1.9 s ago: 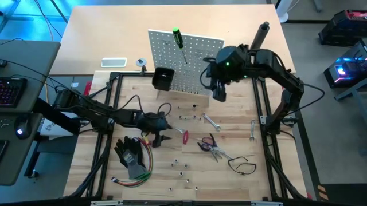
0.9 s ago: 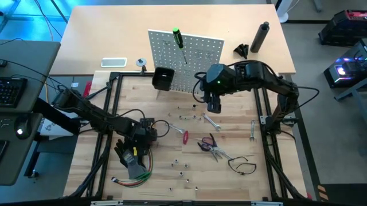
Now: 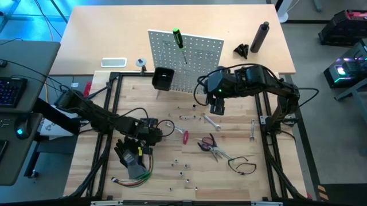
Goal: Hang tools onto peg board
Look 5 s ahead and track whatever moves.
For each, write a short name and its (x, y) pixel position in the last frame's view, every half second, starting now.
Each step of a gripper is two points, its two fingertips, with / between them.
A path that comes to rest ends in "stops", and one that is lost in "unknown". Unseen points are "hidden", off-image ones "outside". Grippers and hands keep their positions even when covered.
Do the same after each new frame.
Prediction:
pink-handled screwdriver: hidden hidden hidden hidden hidden hidden hidden (171, 105) (168, 101) (163, 104) (161, 105)
robot's left gripper: (161, 136)/(160, 140) (166, 129)/(165, 133) (166, 122)/(165, 126) (166, 122)/(165, 126) (168, 121)/(167, 125) (166, 120)/(165, 125) (163, 107)/(163, 114) (155, 96)/(157, 104) (156, 98)/(158, 107) (161, 98)/(162, 107) (168, 101)/(168, 111)
robot's right gripper: (208, 98)/(209, 88) (205, 110)/(206, 99) (192, 126)/(191, 116) (181, 130)/(181, 121) (180, 130)/(180, 126) (179, 125)/(179, 124) (183, 118)/(183, 118) (187, 109)/(187, 109) (183, 103)/(183, 103) (177, 106)/(177, 106) (176, 106)/(176, 106)

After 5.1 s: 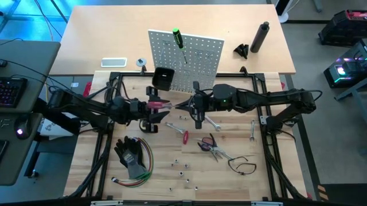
pink-handled screwdriver: (161, 105) (162, 106) (165, 106) (170, 106) (176, 107) (181, 109) (181, 109) (182, 108) (191, 96) (210, 63) (216, 44)
robot's left gripper: (170, 102)/(170, 111) (172, 104)/(172, 109) (174, 104)/(174, 109) (175, 102)/(176, 107) (185, 105)/(186, 110) (187, 107)/(187, 111) (187, 107)/(187, 111) (187, 106)/(187, 110) (182, 94)/(184, 107) (182, 103)/(184, 114) (184, 107)/(186, 119)
robot's right gripper: (176, 106)/(176, 106) (176, 106)/(176, 106) (179, 106)/(179, 103) (189, 106)/(190, 98) (183, 110)/(184, 100) (178, 114)/(179, 103) (176, 112)/(177, 105) (176, 110)/(176, 105) (188, 94)/(189, 89) (207, 57)/(210, 52) (210, 39)/(213, 35)

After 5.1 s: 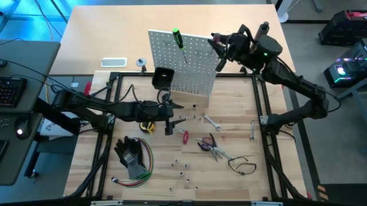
pink-handled screwdriver: (216, 42) (212, 43) (208, 48) (208, 51) (208, 54) stops
robot's left gripper: (184, 107)/(186, 119) (184, 108)/(185, 119) (183, 108)/(185, 120) (183, 108)/(184, 120) (181, 109)/(183, 121) (178, 114)/(178, 125) (182, 131)/(180, 140) (181, 131)/(179, 140) (174, 130)/(173, 139) (172, 130)/(172, 138) (170, 129)/(170, 137)
robot's right gripper: (209, 39)/(211, 35) (205, 41)/(207, 37) (202, 46)/(204, 42) (202, 51)/(205, 46) (204, 52)/(207, 46) (212, 55)/(215, 49) (212, 80)/(213, 74) (204, 115)/(203, 109) (200, 134)/(199, 128) (195, 142)/(193, 137) (191, 141)/(191, 136)

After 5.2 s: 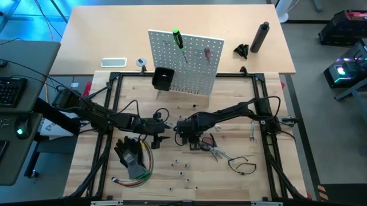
red-handled tool: hidden hidden hidden (176, 109) (174, 107) (173, 108) (173, 108) (173, 106) (172, 102) (174, 92) (178, 80)
robot's left gripper: (170, 129)/(170, 137) (170, 127)/(171, 136) (173, 116)/(176, 124) (174, 108)/(178, 116) (172, 102)/(177, 109) (176, 107)/(177, 109) (177, 107)/(177, 109) (175, 105)/(176, 107) (173, 101)/(174, 103) (175, 89)/(176, 91) (179, 77)/(180, 80)
robot's right gripper: (191, 139)/(190, 135) (189, 135)/(189, 135) (183, 117)/(183, 117) (180, 106)/(180, 106) (178, 106)/(178, 106) (178, 106)/(178, 106) (178, 106)/(178, 106) (180, 104)/(180, 104) (187, 101)/(187, 101) (199, 100)/(199, 100) (206, 106)/(206, 106)

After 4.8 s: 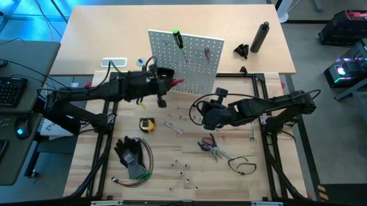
red-handled tool: (175, 82) (183, 77) (184, 77) (182, 80) (178, 84) (177, 84) (178, 83) (179, 83) (177, 83) (169, 85) (160, 84)
robot's left gripper: (176, 80)/(177, 82) (184, 75)/(184, 77) (183, 75)/(183, 77) (181, 81)/(181, 83) (176, 86)/(176, 88) (176, 83)/(176, 85) (179, 80)/(179, 82) (178, 78)/(178, 80) (177, 82)/(177, 84) (166, 82)/(166, 84) (157, 81)/(158, 83)
robot's right gripper: (204, 104)/(204, 104) (209, 109)/(209, 109) (212, 112)/(212, 112) (212, 111)/(212, 111) stops

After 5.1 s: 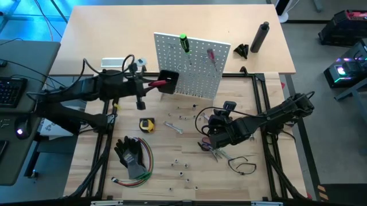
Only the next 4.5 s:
red-handled tool: (158, 84) (162, 95) (165, 102) (169, 102) (173, 101) (175, 101) stops
robot's left gripper: (157, 81)/(157, 84) (164, 95)/(164, 98) (166, 101)/(166, 103) (171, 99)/(170, 102) (176, 99)/(176, 101) stops
robot's right gripper: (214, 109)/(214, 109) (209, 108)/(209, 108) (191, 108)/(191, 105) (209, 90)/(212, 84) (208, 94)/(210, 88) (188, 103)/(189, 97) (182, 105)/(182, 99) (180, 104)/(180, 100) stops

